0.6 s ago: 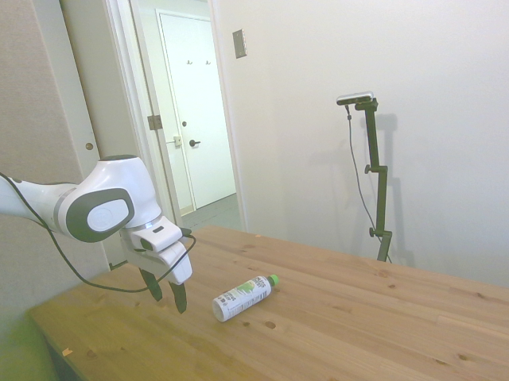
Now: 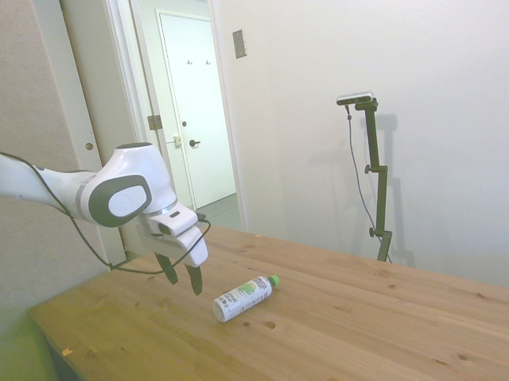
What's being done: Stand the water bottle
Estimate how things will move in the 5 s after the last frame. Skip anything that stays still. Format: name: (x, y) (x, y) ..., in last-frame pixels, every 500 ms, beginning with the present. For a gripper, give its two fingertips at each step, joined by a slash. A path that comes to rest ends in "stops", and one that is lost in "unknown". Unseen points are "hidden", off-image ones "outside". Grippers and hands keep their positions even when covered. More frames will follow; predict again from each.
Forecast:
white bottle with green cap: (244, 298) (244, 298) (244, 298) (244, 298) (244, 298) (244, 298) (245, 298) (243, 289) (238, 272) (234, 259) (233, 258)
gripper: (200, 289)/(178, 280) (246, 271)/(225, 262) (279, 272)/(260, 262) (281, 281)/(264, 272) (280, 286)/(262, 276) (282, 290)/(264, 280) (278, 289)/(268, 283) (277, 279)/(271, 276) (263, 240)/(258, 238) (243, 227)/(238, 227) (238, 228)/(234, 227)

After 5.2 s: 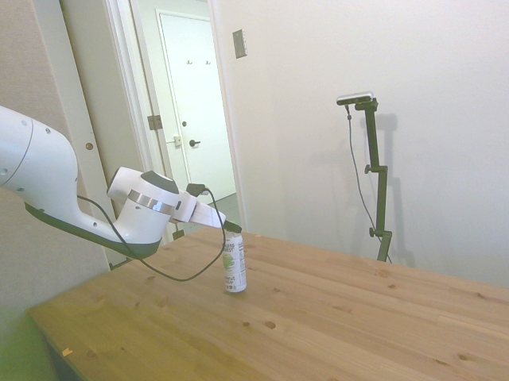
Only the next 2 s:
gripper: (237, 228)/(233, 227) (239, 231)/(234, 230) (238, 234)/(234, 232) (241, 225)/(229, 221) (225, 209)/(209, 205)

